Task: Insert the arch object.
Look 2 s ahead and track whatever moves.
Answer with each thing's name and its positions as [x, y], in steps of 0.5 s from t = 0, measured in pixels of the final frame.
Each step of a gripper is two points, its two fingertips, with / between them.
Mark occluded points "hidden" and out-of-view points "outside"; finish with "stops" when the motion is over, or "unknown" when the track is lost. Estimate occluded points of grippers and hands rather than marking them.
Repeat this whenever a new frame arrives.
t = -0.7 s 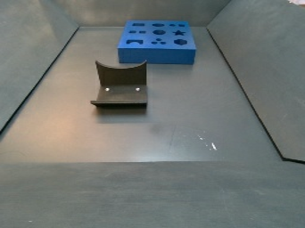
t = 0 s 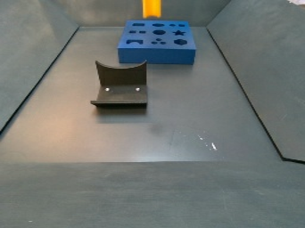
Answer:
yellow arch peg: [152, 1] [142, 10] [131, 23] [132, 26] [134, 29]
robot gripper: outside [132, 5]/[152, 4] [120, 18]/[141, 18] [121, 22]/[142, 21] [123, 25]/[143, 25]

